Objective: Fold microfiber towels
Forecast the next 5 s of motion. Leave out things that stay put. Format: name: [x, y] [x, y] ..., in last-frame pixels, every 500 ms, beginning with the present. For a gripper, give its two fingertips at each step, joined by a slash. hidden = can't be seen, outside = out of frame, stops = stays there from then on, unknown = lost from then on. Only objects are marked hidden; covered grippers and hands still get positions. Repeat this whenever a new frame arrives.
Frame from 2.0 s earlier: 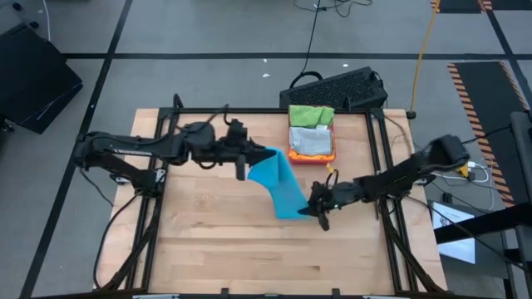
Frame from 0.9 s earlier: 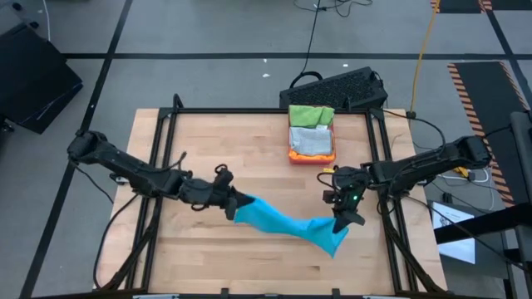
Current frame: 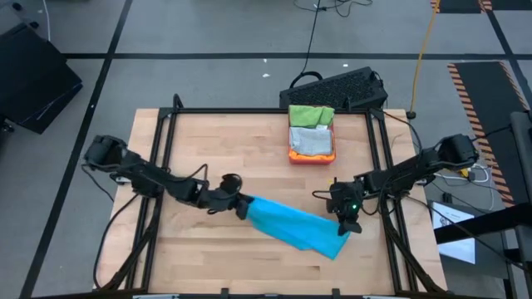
blue microfiber towel: [297, 227] [290, 217] stops
robot's left gripper: [253, 199]/[253, 200] [254, 188]/[254, 188] [248, 183]/[252, 185] [236, 183]/[242, 188] [240, 204]/[243, 208] [248, 212]/[250, 224] [259, 213]/[260, 217] [262, 213]/[262, 216] [262, 196]/[263, 203] [256, 209]/[257, 216] [240, 218]/[242, 227]
robot's right gripper: [338, 236]/[338, 236] [333, 227]/[333, 226] [327, 220]/[328, 216] [328, 217]/[330, 214] [322, 214]/[324, 211] [302, 209]/[303, 206] [293, 205]/[295, 202] [291, 211]/[293, 207] [293, 213]/[294, 211] [294, 212]/[294, 211] [295, 209]/[296, 208]

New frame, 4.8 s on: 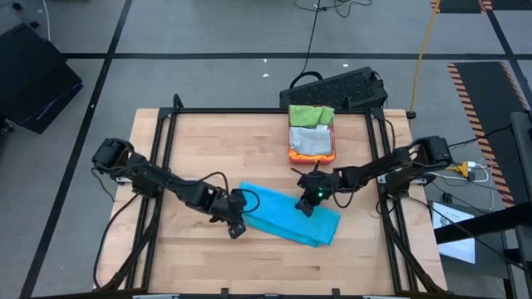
robot's left gripper: [240, 214]/[243, 221] [242, 213]/[243, 226] [247, 213]/[247, 222] [247, 219]/[247, 226] [248, 215]/[248, 222] [252, 225]/[252, 226] [254, 224]/[254, 224] [257, 218]/[257, 218] [259, 216]/[259, 217] [259, 210]/[260, 216] [247, 211]/[251, 222]
robot's right gripper: [295, 208]/[295, 207] [296, 211]/[296, 210] [296, 210]/[296, 210] [296, 210]/[296, 210] [295, 210]/[296, 210] [288, 216]/[289, 215] [288, 220]/[287, 214] [269, 221]/[269, 213] [264, 218]/[264, 217] [264, 215]/[264, 215] [263, 206]/[263, 206]

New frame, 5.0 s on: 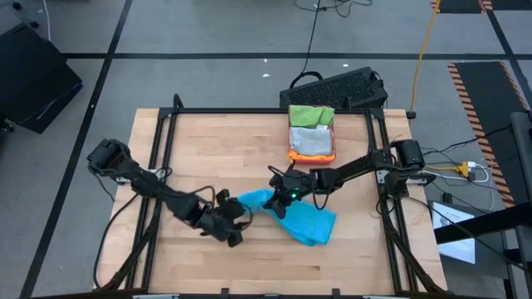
robot's left gripper: [247, 211]/[251, 222] [249, 205]/[251, 217] [250, 186]/[253, 197] [253, 190]/[255, 193] [253, 192]/[255, 199] [253, 201]/[255, 208] [252, 202]/[253, 208] [250, 197]/[253, 206] [250, 207]/[251, 212] [248, 201]/[253, 215] [249, 199]/[253, 209]

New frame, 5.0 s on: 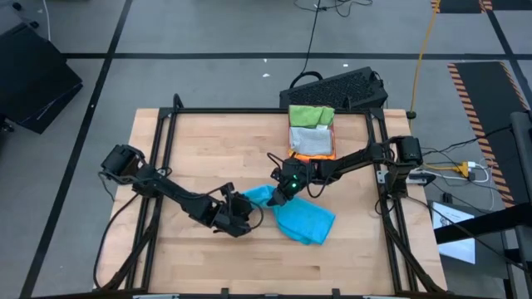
blue microfiber towel: [291, 213] [291, 214] [286, 218] [281, 221] [278, 224] [276, 227] [275, 228] [278, 222] [277, 217] [277, 215] [277, 213]
robot's left gripper: [249, 199]/[253, 209] [256, 205]/[256, 206] [249, 226]/[249, 227] [236, 237]/[236, 238] [235, 246]/[234, 250] [230, 249]/[229, 260] [241, 219]/[244, 228] [239, 208]/[241, 214] [238, 191]/[239, 196] [276, 195]/[277, 200] [273, 203]/[275, 208]
robot's right gripper: [267, 205]/[267, 205] [267, 205]/[267, 205] [277, 217]/[278, 214] [297, 220]/[298, 216] [299, 210]/[299, 209] [299, 210]/[299, 209] [300, 210]/[300, 209] [301, 206]/[301, 205] [301, 199]/[302, 198] [317, 216]/[318, 213] [314, 226]/[314, 223]

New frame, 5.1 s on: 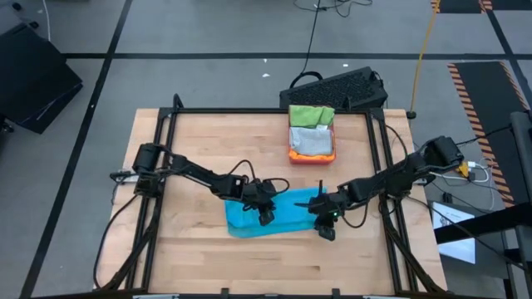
blue microfiber towel: [277, 213] [277, 211] [277, 210] [276, 209] [273, 209] [272, 209] [272, 209] [272, 209] [272, 209] [273, 200] [272, 195]
robot's left gripper: [273, 204]/[274, 208] [271, 205]/[272, 209] [268, 204]/[269, 208] [266, 203]/[268, 207] [249, 217]/[250, 222] [238, 231]/[238, 236] [233, 227]/[233, 231] [238, 225]/[238, 225] [240, 214]/[240, 214] [240, 214]/[240, 214] [231, 215]/[234, 221]
robot's right gripper: [314, 229]/[315, 225] [322, 223]/[323, 219] [332, 212]/[334, 208] [331, 208]/[332, 205] [325, 205]/[327, 202] [322, 210]/[323, 207] [297, 214]/[297, 210] [259, 235]/[258, 231] [254, 239]/[254, 235] [253, 217]/[254, 214] [253, 210]/[254, 206]

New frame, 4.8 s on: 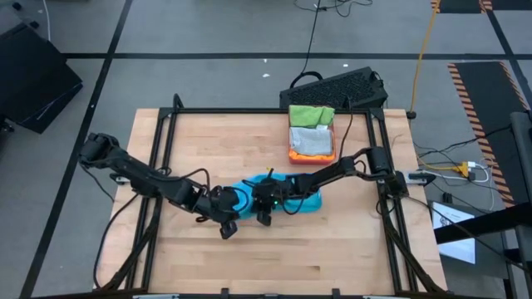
robot's left gripper: [239, 215]/[240, 217] [217, 215]/[222, 223] [221, 207]/[223, 214] [231, 214]/[233, 222] [234, 218]/[236, 222] [232, 223]/[232, 223] [226, 225]/[226, 226] [218, 227]/[221, 231] [221, 220]/[223, 230] [230, 211]/[231, 222] [232, 217]/[233, 226]
robot's right gripper: [253, 210]/[254, 206] [254, 210]/[254, 207] [254, 211]/[255, 208] [254, 211]/[255, 207] [253, 210]/[254, 206] [253, 209]/[254, 206] [253, 211]/[253, 207] [260, 218]/[260, 215] [301, 210]/[301, 206] [317, 204]/[318, 199] [314, 201]/[315, 197]

